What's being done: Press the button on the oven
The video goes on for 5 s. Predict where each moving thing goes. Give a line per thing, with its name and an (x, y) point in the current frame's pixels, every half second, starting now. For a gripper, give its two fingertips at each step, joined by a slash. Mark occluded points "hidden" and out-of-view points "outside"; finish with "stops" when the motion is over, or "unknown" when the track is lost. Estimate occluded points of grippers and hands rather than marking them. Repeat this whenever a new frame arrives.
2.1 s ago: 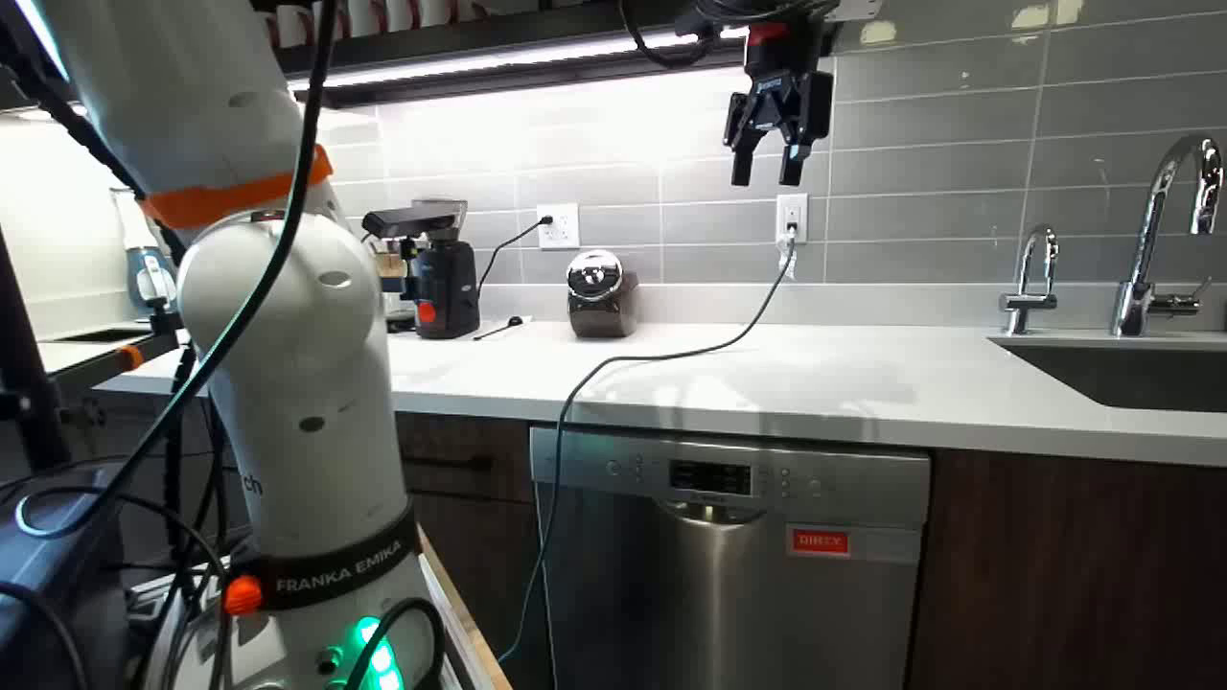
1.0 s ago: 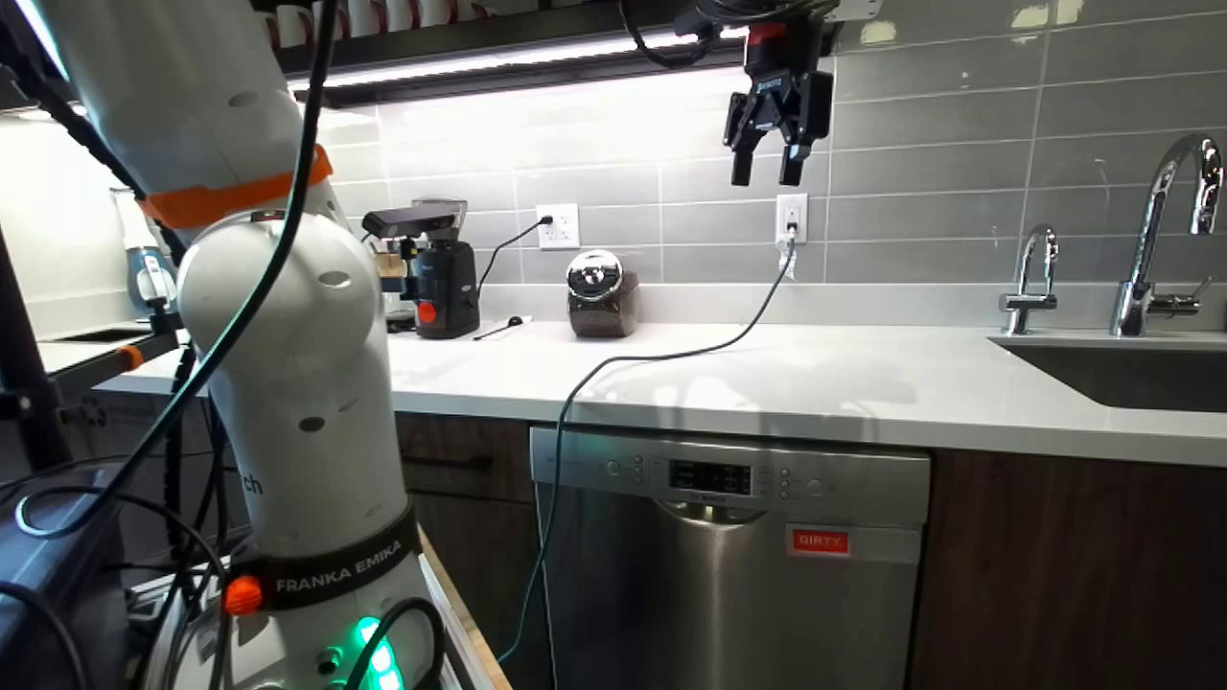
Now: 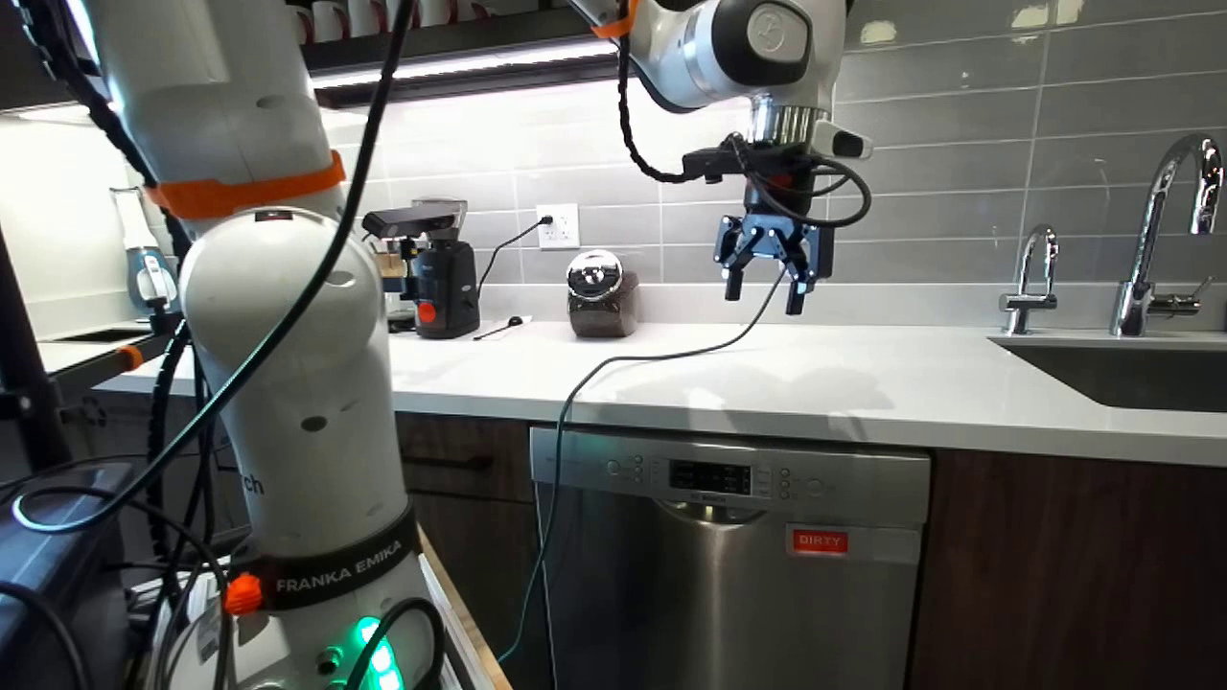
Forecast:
gripper: (794, 315)/(736, 302) (785, 346)/(717, 331) (784, 367)/(714, 352) (781, 381)/(711, 364) (780, 385)/(710, 368) (794, 418)/(723, 407) (789, 434)/(720, 427) (775, 446)/(709, 438) (780, 460)/(714, 453) (786, 470)/(721, 463) (774, 485)/(746, 482)

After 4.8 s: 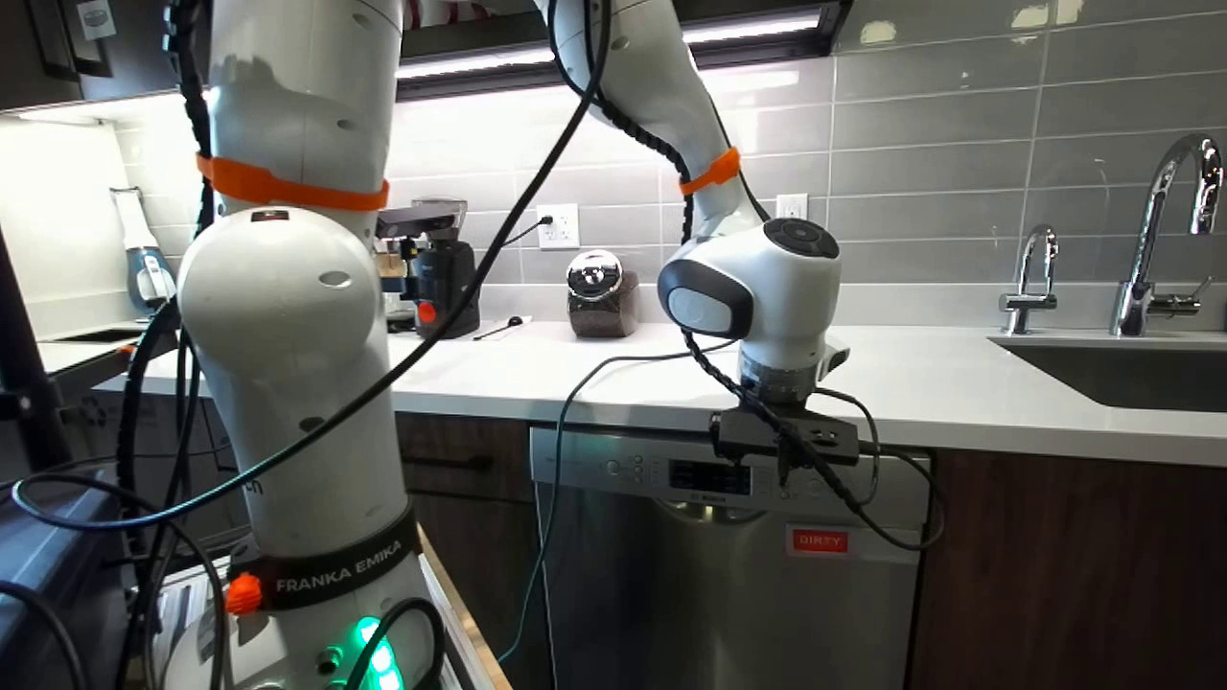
gripper: (780, 480)/(735, 475) (767, 489)/(762, 488) (763, 489)/(763, 489) (767, 489)/(766, 489) (764, 485)/(763, 485) stops

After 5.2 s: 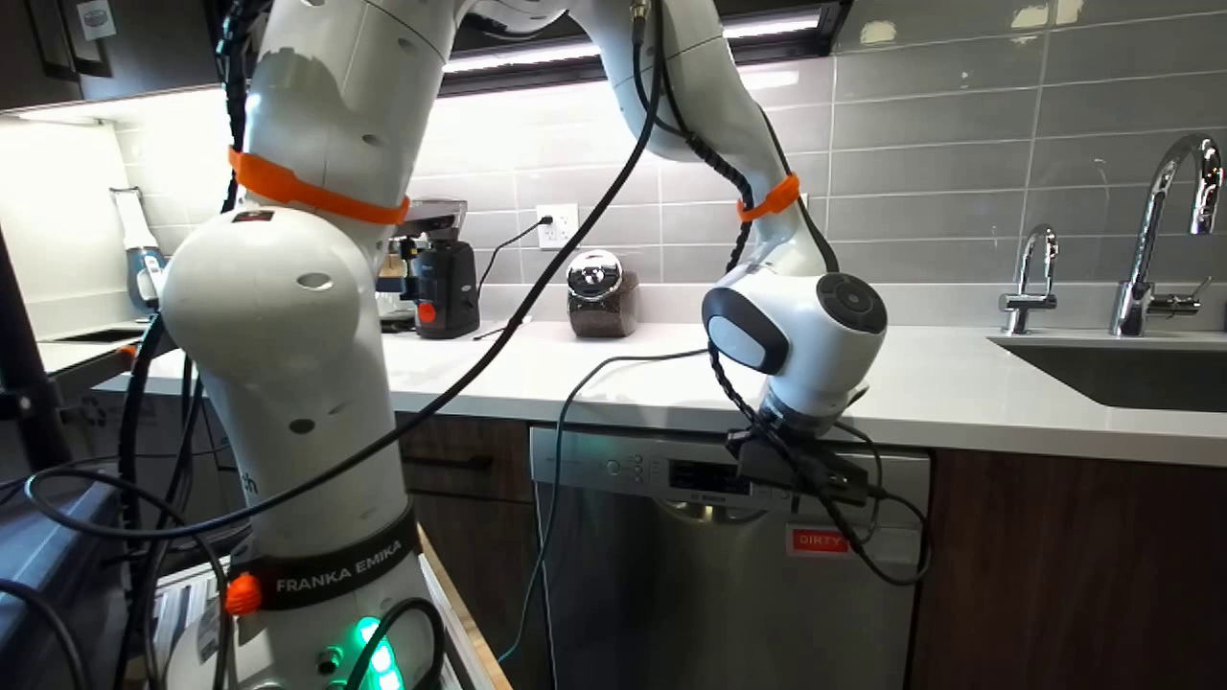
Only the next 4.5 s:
gripper: (756, 480)/(756, 480) (753, 482)/(753, 482) (775, 485)/(747, 478) (801, 487)/(739, 473) (802, 494)/(737, 478) (806, 484)/(739, 471) (804, 459)/(735, 449) (791, 425)/(722, 416) (789, 388)/(721, 384) (790, 366)/(721, 365)

